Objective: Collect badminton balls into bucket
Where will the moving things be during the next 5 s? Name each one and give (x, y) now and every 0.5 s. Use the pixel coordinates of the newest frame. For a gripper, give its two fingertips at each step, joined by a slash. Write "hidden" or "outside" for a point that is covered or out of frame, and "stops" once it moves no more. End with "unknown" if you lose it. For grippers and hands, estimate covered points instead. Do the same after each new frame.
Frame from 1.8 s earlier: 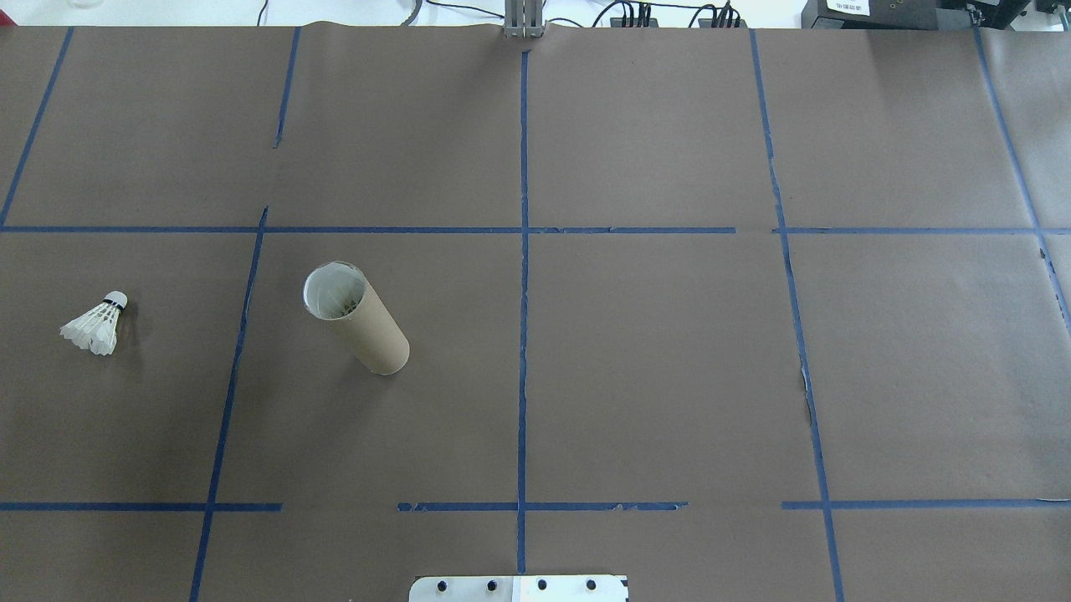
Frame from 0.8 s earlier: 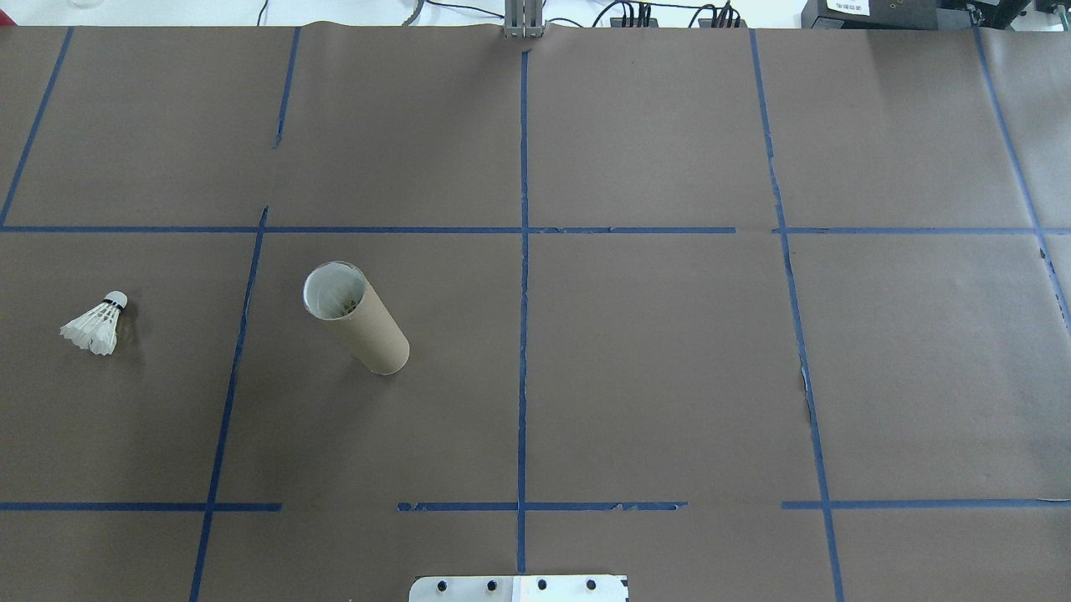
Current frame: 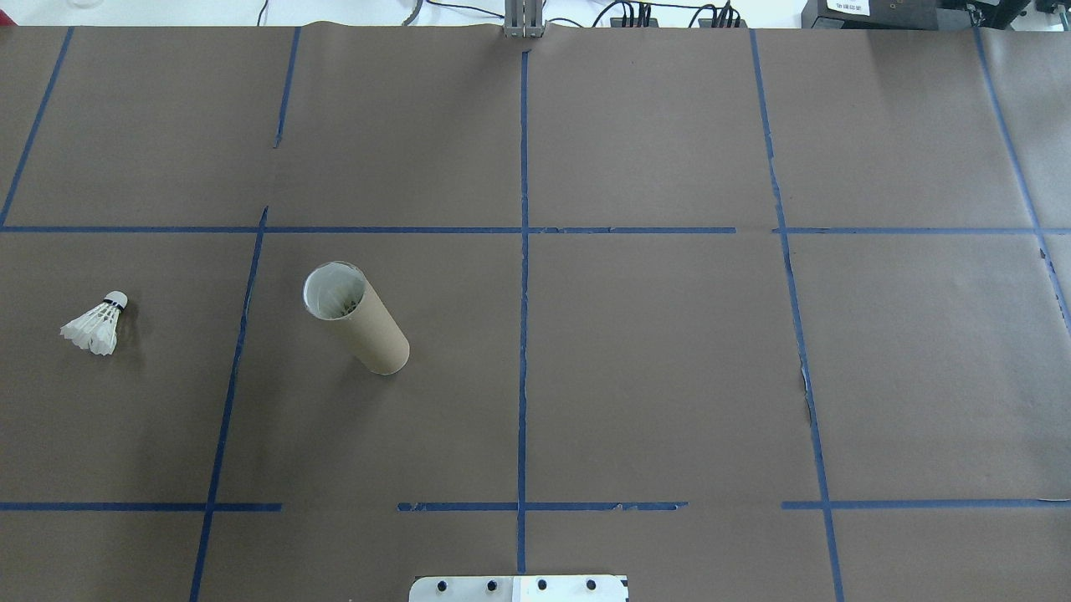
white shuttlecock: (95, 326) (95, 326) (95, 326) (95, 326) (95, 326) (95, 326) (98, 329) (106, 308) (118, 255) (142, 139) (192, 132)
black two-finger gripper: outside outside (65, 284)/(40, 344) (78, 285)/(58, 347) (95, 285)/(82, 349) (107, 290)/(94, 340) (112, 304)/(105, 326) (120, 289)/(116, 296) (134, 236)/(131, 243) (168, 116)/(164, 125) (226, 113)/(220, 123)

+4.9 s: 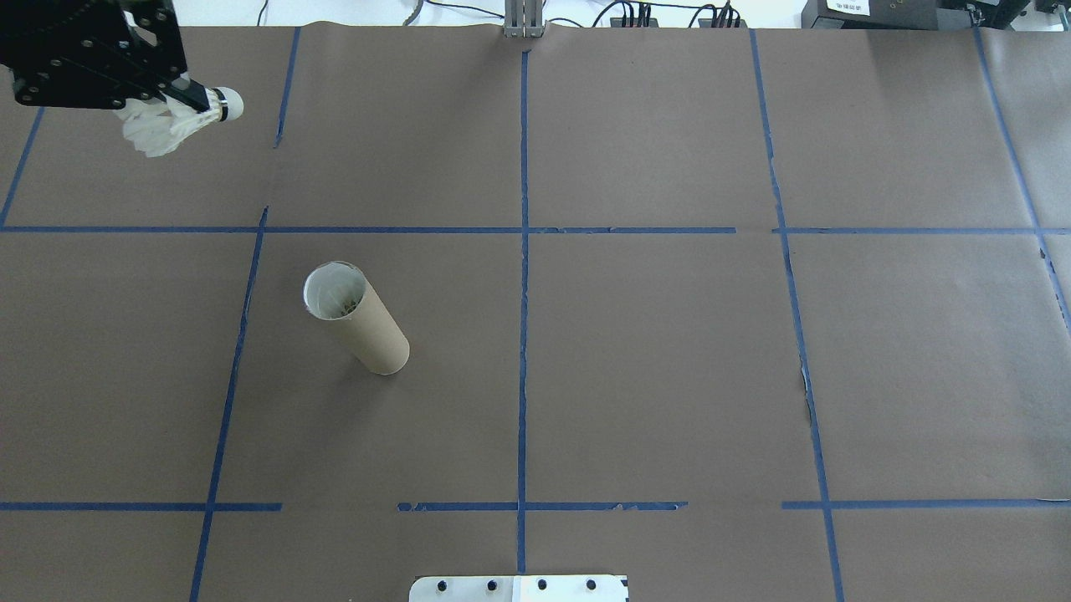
white shuttlecock: (176, 120) (248, 174) (271, 192) (305, 181) hidden hidden hidden hidden hidden hidden hidden
black two-finger gripper: (209, 99)/(204, 109) (284, 164)/(275, 172) (299, 187)/(288, 194) (318, 183)/(306, 188) (323, 220)/(312, 225) (329, 259)/(318, 264) (350, 300)/(338, 305) (349, 298)/(336, 303) (345, 290)/(328, 296) (358, 294)/(313, 298) (353, 267)/(271, 267)

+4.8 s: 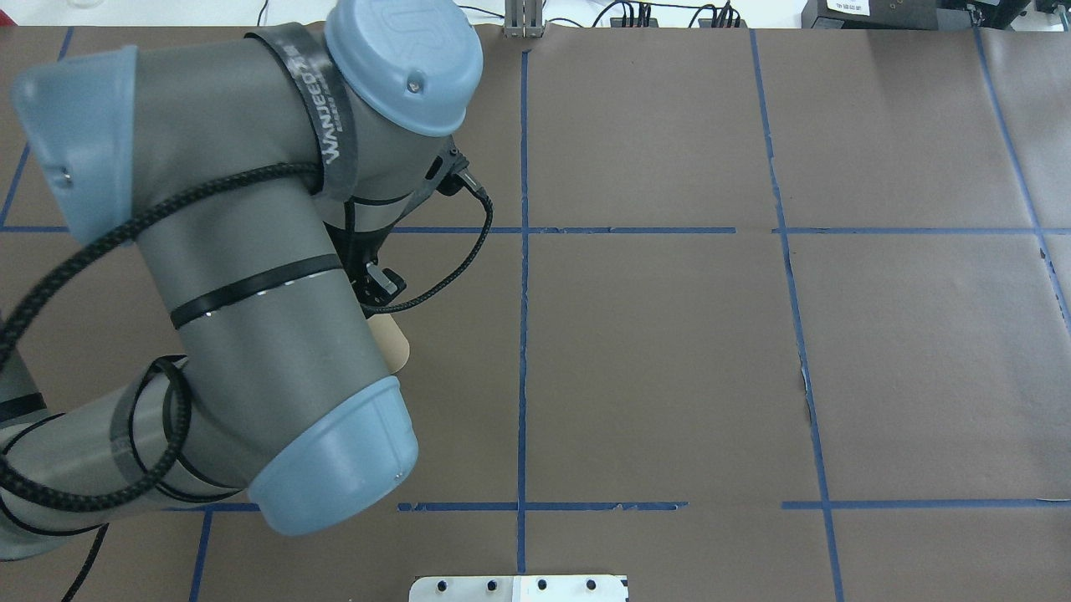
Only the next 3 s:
black two-finger gripper: (377, 301)/(298, 301) (327, 229)/(241, 229) (152, 115)/(59, 120) outside outside outside outside

